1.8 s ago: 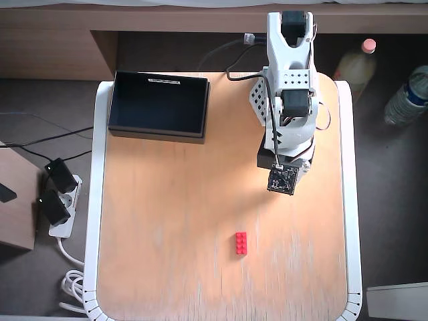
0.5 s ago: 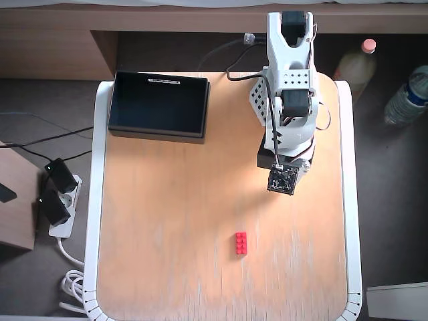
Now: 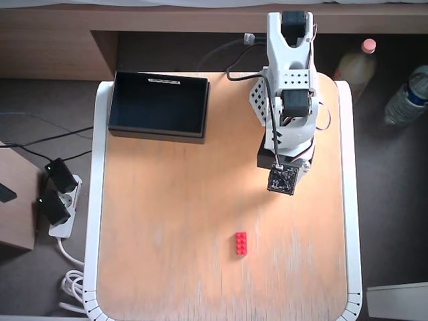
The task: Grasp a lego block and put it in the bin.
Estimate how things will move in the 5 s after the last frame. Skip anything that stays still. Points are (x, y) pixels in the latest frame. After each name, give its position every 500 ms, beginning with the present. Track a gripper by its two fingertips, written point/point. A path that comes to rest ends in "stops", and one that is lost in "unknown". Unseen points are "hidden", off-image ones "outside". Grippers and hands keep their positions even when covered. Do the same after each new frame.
gripper: (298, 241)/(298, 241) (298, 241)/(298, 241) (298, 241)/(298, 241) (293, 241)/(293, 241) (270, 243)/(270, 243) (237, 256)/(237, 256) (200, 277)/(200, 277) (213, 305)/(214, 304) (213, 316)/(216, 308) outside/(214, 314) outside/(214, 315)

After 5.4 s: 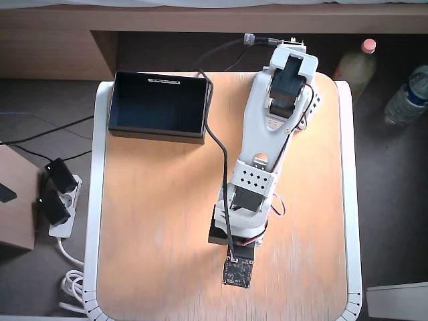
red lego block: hidden hidden hidden (166, 138) (158, 99) (157, 99) (156, 107) (154, 113) stops
gripper: outside/(213, 319) (197, 315)/(198, 312) (149, 261)/(151, 260) (85, 153)/(88, 154) (69, 79)/(72, 82) (74, 73)/(77, 76) (73, 73)/(77, 77) (73, 85)/(80, 91) (100, 119)/(100, 119) (197, 192)/(197, 192) (255, 227)/(255, 227)

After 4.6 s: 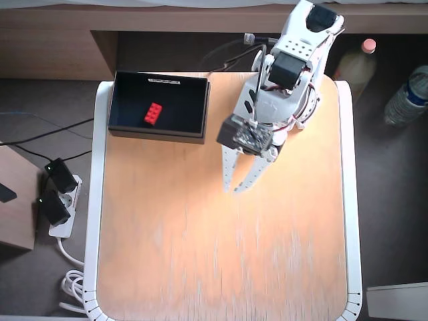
gripper: (217, 200)/(216, 200) (262, 230)/(262, 230) (278, 240)/(278, 240) (282, 242)/(282, 242) stops

